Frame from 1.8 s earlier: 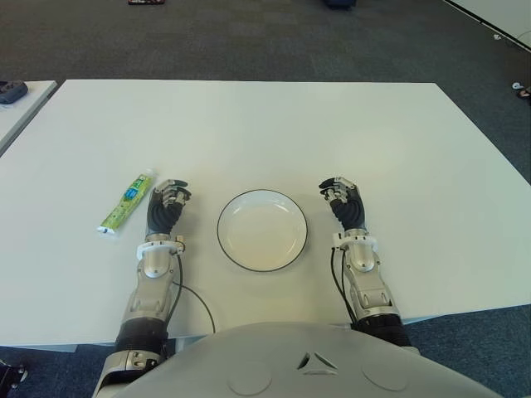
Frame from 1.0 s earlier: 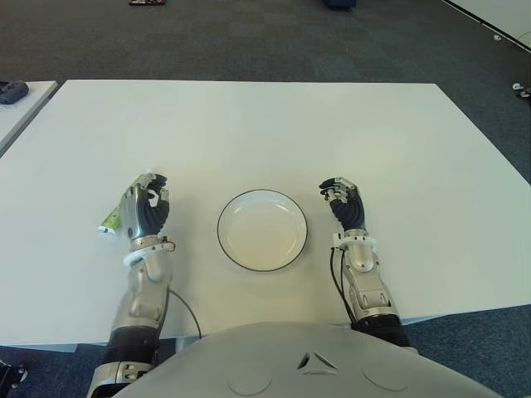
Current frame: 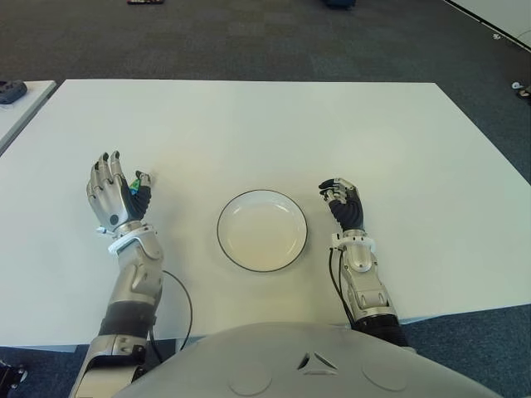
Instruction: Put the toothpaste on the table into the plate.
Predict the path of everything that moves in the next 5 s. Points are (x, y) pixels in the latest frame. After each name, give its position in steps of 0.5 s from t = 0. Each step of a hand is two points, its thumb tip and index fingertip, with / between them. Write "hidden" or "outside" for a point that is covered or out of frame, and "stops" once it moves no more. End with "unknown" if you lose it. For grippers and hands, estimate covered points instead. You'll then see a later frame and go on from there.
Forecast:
green toothpaste tube: (127, 202) (127, 202) (127, 202) (129, 203) (136, 205) (150, 210) (148, 209) (148, 205) (156, 203) (165, 208) (171, 215)
left robot hand: (139, 172)/(117, 153) (142, 183)/(120, 166) (145, 193)/(124, 180) (148, 201)/(128, 189) (151, 208)/(134, 193) (151, 213)/(138, 196) (150, 212)/(139, 195) (152, 210)/(143, 192) (164, 211)/(158, 191) (182, 220)/(181, 197) (196, 228)/(200, 203)
right robot hand: (326, 192)/(319, 187) (327, 191)/(319, 187) (327, 191)/(320, 187) (328, 191)/(321, 187) (329, 191)/(321, 187) (330, 191)/(322, 187) (332, 191)/(324, 187) (335, 192)/(327, 188) (337, 193)/(328, 190) stops

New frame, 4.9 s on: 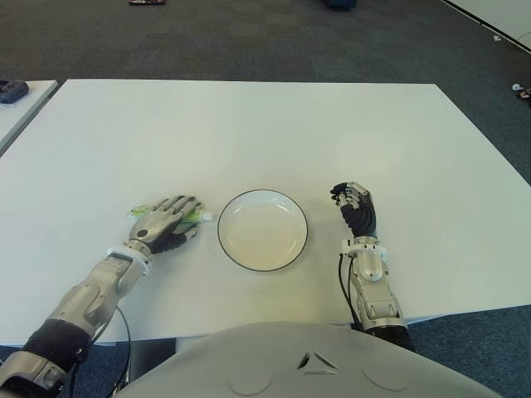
green toothpaste tube: (171, 215) (171, 215) (170, 214) (163, 208) (156, 203) (150, 201) (147, 203) (142, 202) (146, 182) (153, 156) (176, 139)
left robot hand: (196, 230)/(200, 204) (197, 222)/(202, 198) (197, 214)/(203, 192) (192, 209)/(199, 191) (187, 203)/(196, 190) (183, 200)/(192, 190) (179, 201)/(189, 191) (176, 201)/(185, 191) (183, 181)/(194, 170) (192, 156)/(205, 143) (216, 142)/(232, 129)

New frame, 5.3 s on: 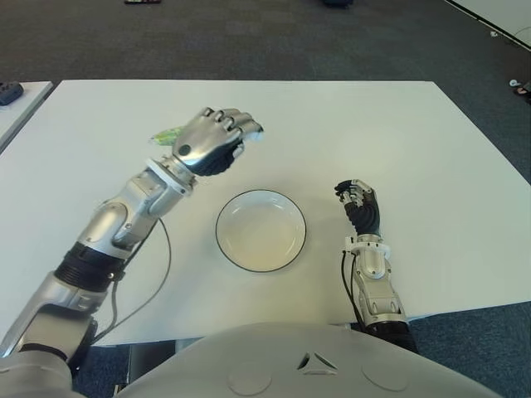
green toothpaste tube: (206, 138) (226, 163) (245, 189) (255, 211) (251, 217) (248, 217) (244, 220) (256, 228) stops
left robot hand: (244, 144)/(262, 131) (258, 173)/(276, 162) (273, 202)/(290, 193) (280, 225)/(296, 219) (277, 229)/(293, 224) (275, 230)/(290, 225) (270, 234)/(286, 224) (277, 239)/(296, 208) (279, 229)/(292, 188) (273, 199)/(275, 159) (242, 161)/(224, 127)

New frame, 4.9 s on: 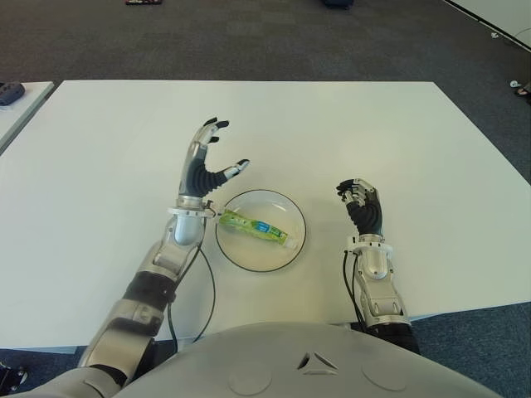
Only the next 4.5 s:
left robot hand: (248, 161)/(228, 124) (220, 159)/(207, 143) (198, 162)/(196, 157) (192, 171)/(200, 167) (198, 180)/(205, 177) (200, 185)/(208, 183) (203, 187)/(210, 186) (202, 187)/(209, 187) (199, 187)/(206, 187) (195, 189)/(202, 189)
right robot hand: (345, 192)/(336, 188) (346, 191)/(337, 187) (347, 190)/(338, 186) (349, 188)/(340, 184) (349, 186)/(340, 182) (346, 186)/(337, 182) (343, 186)/(334, 182) (339, 187)/(330, 184) (332, 192)/(323, 189) (328, 193)/(319, 190)

